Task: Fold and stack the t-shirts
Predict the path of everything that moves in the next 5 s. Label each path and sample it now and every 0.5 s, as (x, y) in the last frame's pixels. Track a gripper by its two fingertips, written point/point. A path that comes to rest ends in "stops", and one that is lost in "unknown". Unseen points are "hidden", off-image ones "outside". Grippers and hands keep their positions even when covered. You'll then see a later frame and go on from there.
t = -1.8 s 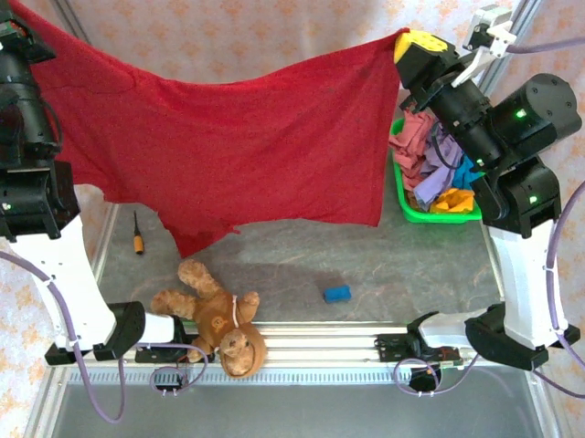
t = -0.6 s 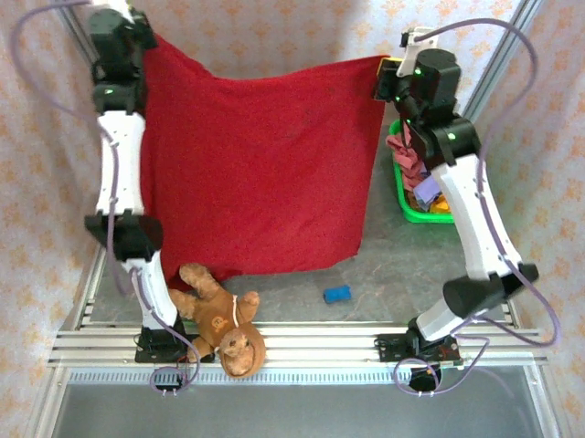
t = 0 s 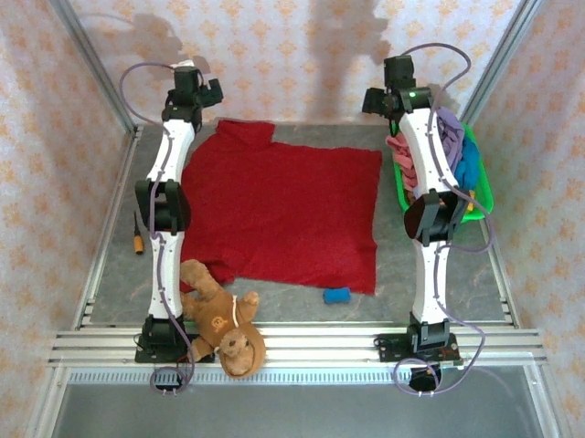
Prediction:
robot's left gripper: (181, 93)/(210, 85) (151, 108)/(185, 97) (154, 189)/(187, 179) (163, 212)/(194, 201) (163, 216)/(194, 204) (163, 234)/(186, 224) (168, 260)/(187, 250) (167, 260)/(185, 249) (168, 260)/(186, 249) (173, 263)/(190, 252) (174, 268)/(188, 260)
robot's right gripper: (372, 104)/(399, 109) (369, 165)/(397, 171) (346, 213)/(371, 221) (346, 219)/(370, 227) (350, 195)/(374, 203) (353, 190)/(378, 198) (372, 254)/(387, 261) (384, 270)/(394, 275) (381, 265)/(390, 270) (385, 268)/(386, 268) (384, 265)/(384, 266)

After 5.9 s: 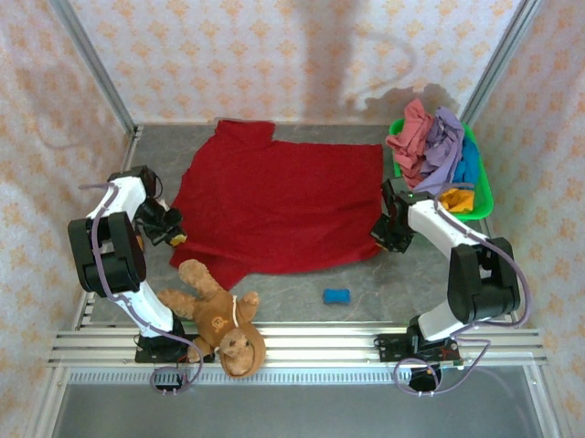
red t-shirt: (272, 203) (273, 196) (274, 188) (274, 183) stops
robot's left gripper: (182, 242)/(182, 242) (182, 220)/(182, 220) (181, 209)/(181, 209) (182, 202)/(183, 202) (188, 192)/(188, 192) (187, 194)/(192, 190) (180, 204)/(192, 195) (184, 221)/(196, 213) (189, 219)/(198, 212) stops
robot's right gripper: (383, 245)/(383, 245) (384, 236)/(384, 236) (382, 221)/(382, 221) (383, 213)/(383, 213) (385, 210)/(385, 210) (380, 204)/(388, 210) (364, 209)/(375, 215) (335, 215)/(346, 221) (285, 225)/(295, 230) (250, 223)/(260, 229) (237, 222)/(245, 228)

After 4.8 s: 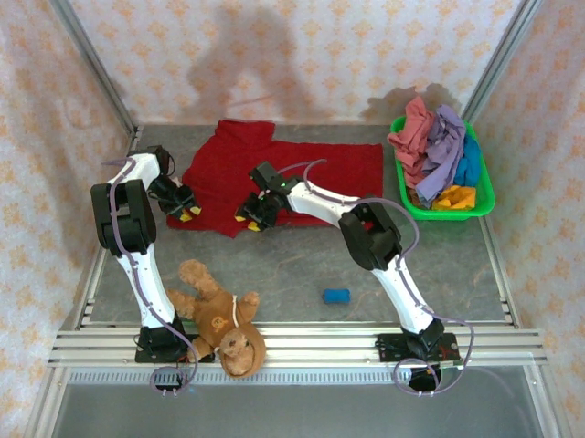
red t-shirt: (274, 181) (274, 181) (274, 181) (274, 181) (274, 181) (274, 181) (274, 181) (274, 181) (275, 197) (276, 205) (276, 205)
robot's left gripper: (191, 218)/(197, 214) (195, 217)/(195, 217) (195, 217)/(195, 217) (193, 194)/(193, 194) (203, 165)/(204, 165) (203, 171)/(211, 161) (201, 199)/(212, 190) (195, 219)/(208, 210) (185, 226)/(198, 217) stops
robot's right gripper: (239, 220)/(249, 226) (233, 223)/(240, 229) (234, 226)/(235, 226) (236, 207)/(236, 207) (246, 181)/(246, 181) (256, 167)/(264, 175) (271, 184)/(281, 191) (280, 215)/(290, 220) (272, 239)/(283, 244) (301, 227)/(314, 234) (350, 257)/(365, 266)

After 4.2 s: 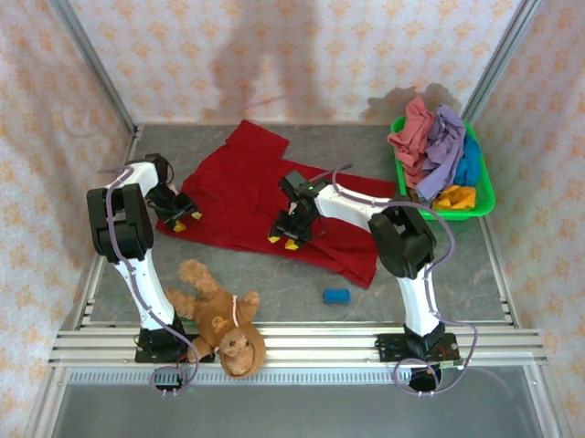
robot's right gripper: (274, 241)/(286, 246) (325, 246)/(340, 255) (360, 262)/(374, 272) (363, 268)/(374, 276) (364, 270)/(370, 275) (364, 270)/(371, 276) (365, 276)/(366, 277) (369, 260)/(369, 260) (377, 245)/(381, 249) (369, 251)/(377, 257) (347, 252)/(356, 258)

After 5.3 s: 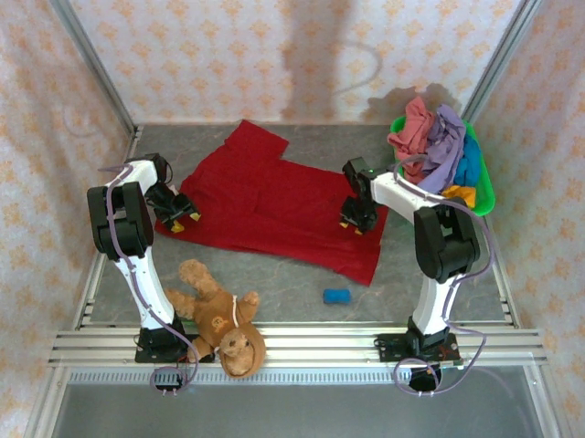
red t-shirt: (276, 205) (276, 206) (276, 208) (275, 210) (275, 210) (275, 208) (263, 204) (258, 212) (259, 216) stops
robot's left gripper: (181, 230)/(195, 221) (181, 230)/(195, 221) (181, 230)/(195, 221) (181, 231)/(195, 222) (195, 204)/(210, 197) (201, 203)/(215, 196) (186, 211)/(200, 202) (181, 224)/(196, 214) (176, 198)/(190, 188) (190, 164)/(203, 156) (196, 157)/(210, 151)
robot's right gripper: (347, 226)/(356, 231) (344, 254)/(354, 258) (352, 276)/(361, 280) (353, 265)/(363, 269) (348, 255)/(358, 259) (347, 241)/(356, 246) (340, 225)/(350, 229) (340, 230)/(350, 233) (338, 214)/(349, 217) (341, 188)/(352, 190) (351, 177)/(362, 180)

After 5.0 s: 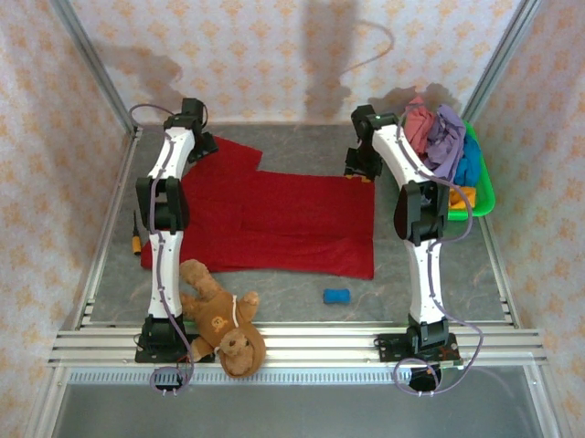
robot's left gripper: (196, 157)/(210, 151) (196, 160)/(210, 155) (190, 161)/(204, 155) (185, 158)/(199, 152) (178, 162)/(192, 156) (180, 165)/(193, 159) (181, 167)/(194, 161) (181, 167)/(192, 162) (186, 170)/(195, 166) (191, 170)/(191, 170) (183, 166)/(183, 166)
robot's right gripper: (351, 178)/(362, 180) (361, 184)/(371, 186) (366, 181)/(375, 183) (365, 180)/(374, 181) (364, 174)/(374, 175) (369, 173)/(375, 174) (368, 176)/(372, 177) (369, 176)/(369, 176) (369, 171)/(369, 171) (369, 168)/(369, 168) (371, 179)/(371, 179)

